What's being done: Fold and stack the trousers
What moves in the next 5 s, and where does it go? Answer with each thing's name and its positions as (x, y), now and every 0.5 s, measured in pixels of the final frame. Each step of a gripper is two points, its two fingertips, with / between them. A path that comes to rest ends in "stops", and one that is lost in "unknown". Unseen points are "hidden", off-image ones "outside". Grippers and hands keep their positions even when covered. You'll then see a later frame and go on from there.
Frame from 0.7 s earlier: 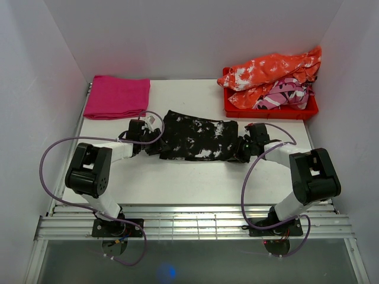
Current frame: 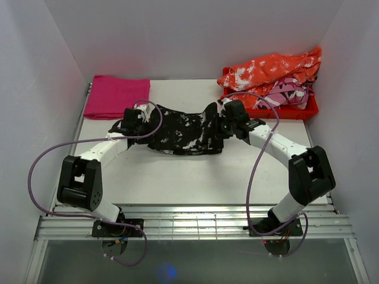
black and white patterned trousers: (185, 131) (176, 130) (169, 129) (169, 130) (168, 132) (160, 120) (146, 101) (123, 86) (118, 94) (113, 98) (112, 98)
robot's left gripper: (153, 139)/(153, 139) (139, 130)/(139, 130) (136, 140)/(136, 140) (136, 143)/(136, 143) (137, 143)/(137, 143) (134, 136)/(134, 136) (113, 105)/(113, 105) (84, 92)/(84, 92) (87, 107)/(87, 107) (80, 108)/(80, 108) (75, 110)/(86, 104)
robot's right gripper: (210, 135)/(212, 135) (197, 138)/(198, 138) (193, 146)/(208, 147) (194, 143)/(207, 148) (191, 146)/(196, 149) (190, 140)/(192, 140) (171, 107)/(173, 107) (144, 95)/(147, 94) (143, 107)/(145, 105) (150, 95)/(164, 89) (170, 68)/(185, 60)

